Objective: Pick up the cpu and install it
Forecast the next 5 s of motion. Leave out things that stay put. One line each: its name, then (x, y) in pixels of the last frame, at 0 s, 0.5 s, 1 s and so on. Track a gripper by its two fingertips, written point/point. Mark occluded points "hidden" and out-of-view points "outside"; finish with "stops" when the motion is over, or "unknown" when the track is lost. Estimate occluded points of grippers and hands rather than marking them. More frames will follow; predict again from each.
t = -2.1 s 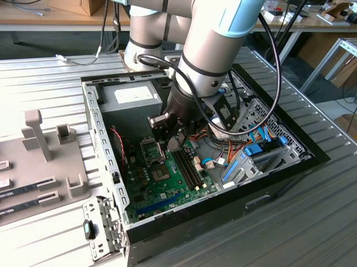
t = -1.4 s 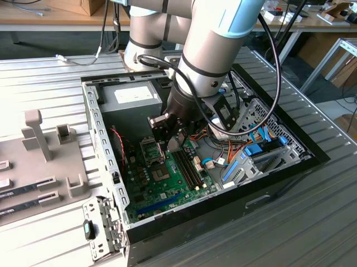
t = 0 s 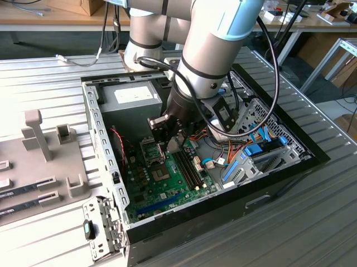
square silver CPU: (172, 145) (171, 144) (170, 144) (170, 147) (169, 151) (167, 156) (166, 160) (165, 163) (164, 166) (163, 168) (162, 170)
gripper: (179, 144)/(164, 147) (178, 142)/(163, 146) (177, 142)/(162, 145) (176, 144)/(162, 147) (175, 149)/(161, 152) (174, 155)/(159, 158) (172, 158)/(157, 161) (172, 162)/(157, 165) (170, 164)/(155, 168) (169, 167)/(154, 171) (169, 169)/(154, 172)

